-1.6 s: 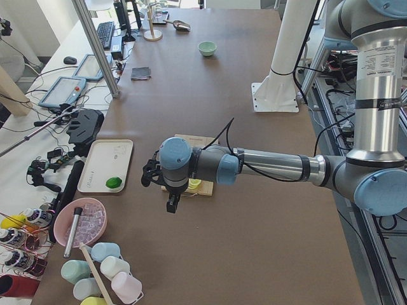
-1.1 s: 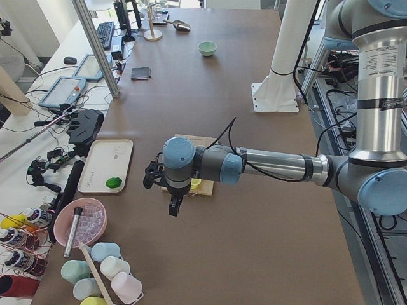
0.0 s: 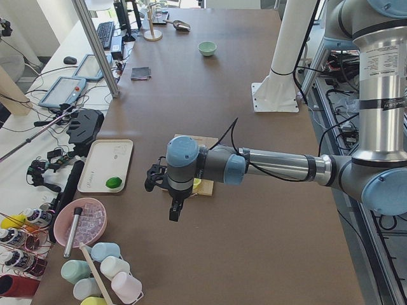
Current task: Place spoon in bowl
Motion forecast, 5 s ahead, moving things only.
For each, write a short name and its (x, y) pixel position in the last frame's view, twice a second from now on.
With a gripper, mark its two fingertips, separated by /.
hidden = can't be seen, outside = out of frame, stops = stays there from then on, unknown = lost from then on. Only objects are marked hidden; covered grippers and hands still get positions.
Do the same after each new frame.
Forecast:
light green bowl: (207, 48) (207, 48) (207, 48) (207, 48) (207, 48) (207, 48) (207, 48) (207, 48) (207, 49) (205, 50) (206, 58)
robot's left gripper: (176, 218)/(183, 196) (177, 219)/(183, 196) (178, 213)/(185, 191) (176, 209)/(183, 187) (175, 207)/(182, 185) (174, 195)/(180, 175) (179, 179)/(183, 160) (180, 176)/(184, 157) (181, 173)/(184, 155) (183, 170)/(185, 154) (184, 157)/(186, 144)
robot's right gripper: (201, 8)/(199, 3) (200, 9)/(199, 4) (200, 9)/(199, 4) (201, 9)/(199, 4) (201, 11)/(198, 6) (200, 18)/(198, 14) (202, 30)/(199, 27) (204, 39)/(202, 36) (206, 45)/(204, 41) (207, 46)/(206, 46) (203, 55)/(203, 55)

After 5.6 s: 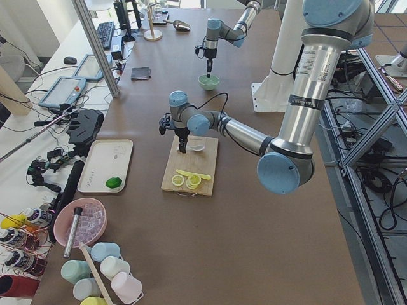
light green bowl: (209, 82) (215, 90) stops
white spoon: (193, 148) (193, 148) (196, 133) (199, 117) (202, 101) (206, 97) (210, 95) stops
robot's left gripper: (184, 153)/(186, 143) (187, 153)/(188, 144) (187, 152)/(188, 146) (185, 135)/(186, 132) (197, 105)/(197, 103) (210, 90)/(209, 88) (206, 97)/(205, 86) (186, 126)/(190, 113) (173, 175)/(181, 159) (174, 210)/(183, 191) (176, 215)/(184, 195)
robot's right gripper: (209, 79)/(209, 78) (215, 87)/(215, 86) (216, 89)/(216, 88) (212, 83)/(211, 79) (204, 69)/(204, 64) (202, 64)/(202, 59) (201, 59)/(201, 54) (198, 41)/(197, 36) (200, 24)/(198, 20) (201, 19)/(199, 14) (201, 18)/(199, 13)

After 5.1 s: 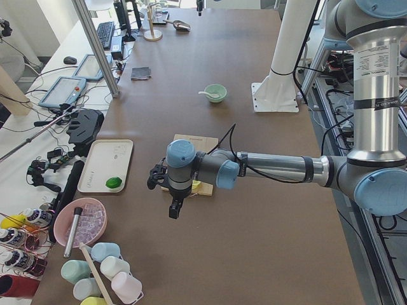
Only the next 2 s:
robot's left gripper: (176, 216)/(184, 196) (181, 215)/(188, 195) (188, 212)/(194, 190) (193, 213)/(198, 191) (190, 210)/(196, 188)

